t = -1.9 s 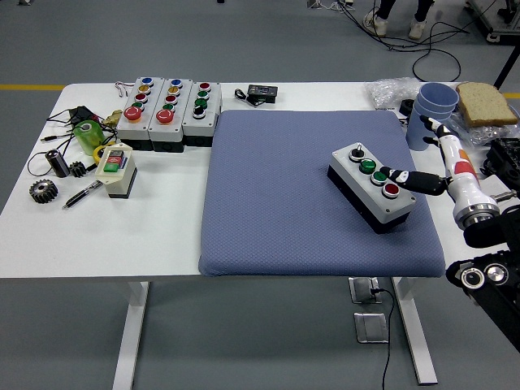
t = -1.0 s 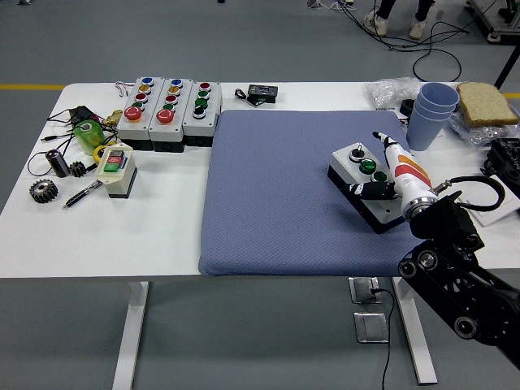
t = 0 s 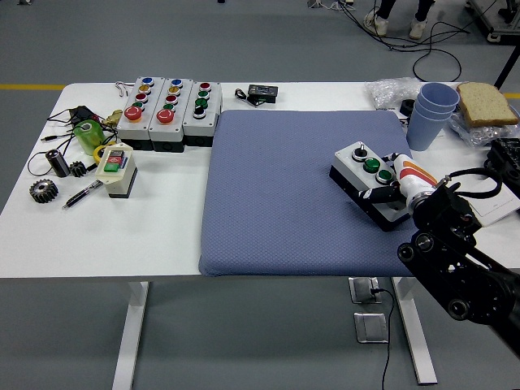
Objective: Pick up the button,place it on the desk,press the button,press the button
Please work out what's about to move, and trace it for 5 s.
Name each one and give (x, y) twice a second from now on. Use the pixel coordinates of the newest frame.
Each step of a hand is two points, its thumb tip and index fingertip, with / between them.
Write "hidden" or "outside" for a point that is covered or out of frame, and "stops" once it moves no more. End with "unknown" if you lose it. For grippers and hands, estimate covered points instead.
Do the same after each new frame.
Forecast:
grey push-button box: (375, 186) (377, 186) (380, 184) (358, 178) (307, 200) (308, 210) (308, 211) stops
five-fingered robot hand: (360, 195)/(383, 159) (365, 198)/(386, 161) (371, 197)/(389, 158) (354, 194)/(367, 151) (313, 222)/(302, 170) (314, 231)/(299, 181) (314, 231)/(298, 182) (319, 233)/(301, 185) (319, 233)/(303, 185) (320, 233)/(303, 185) (315, 229)/(296, 181)

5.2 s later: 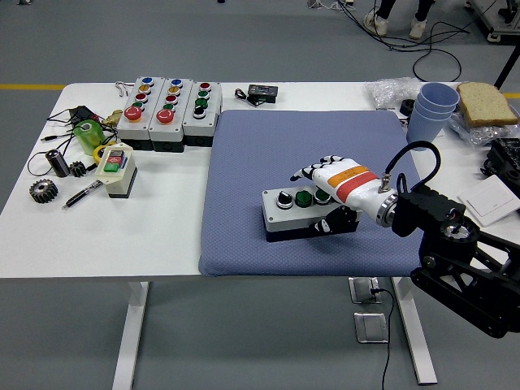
five-fingered robot hand: (311, 227)/(292, 179) (293, 223)/(273, 168) (292, 218)/(276, 162) (327, 188)/(328, 125) (339, 204)/(345, 160) (332, 220)/(337, 182) (330, 225)/(336, 189) (333, 227)/(339, 191) (328, 225)/(335, 190) (319, 221)/(325, 187) (315, 224)/(321, 189)

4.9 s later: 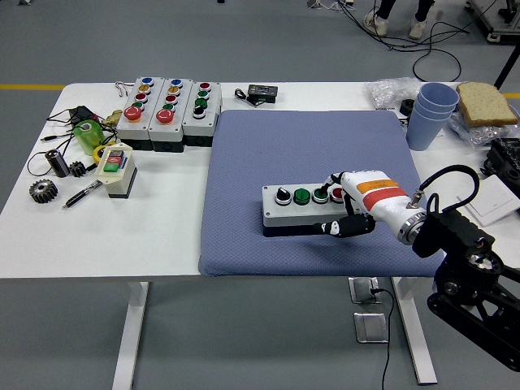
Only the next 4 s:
five-fingered robot hand: (314, 227)/(320, 192) (318, 212)/(327, 179) (361, 147)/(374, 116) (427, 143)/(428, 125) (472, 161)/(450, 136) (473, 164)/(452, 139) (473, 166)/(452, 141) (475, 165)/(456, 139) (476, 165)/(457, 139)

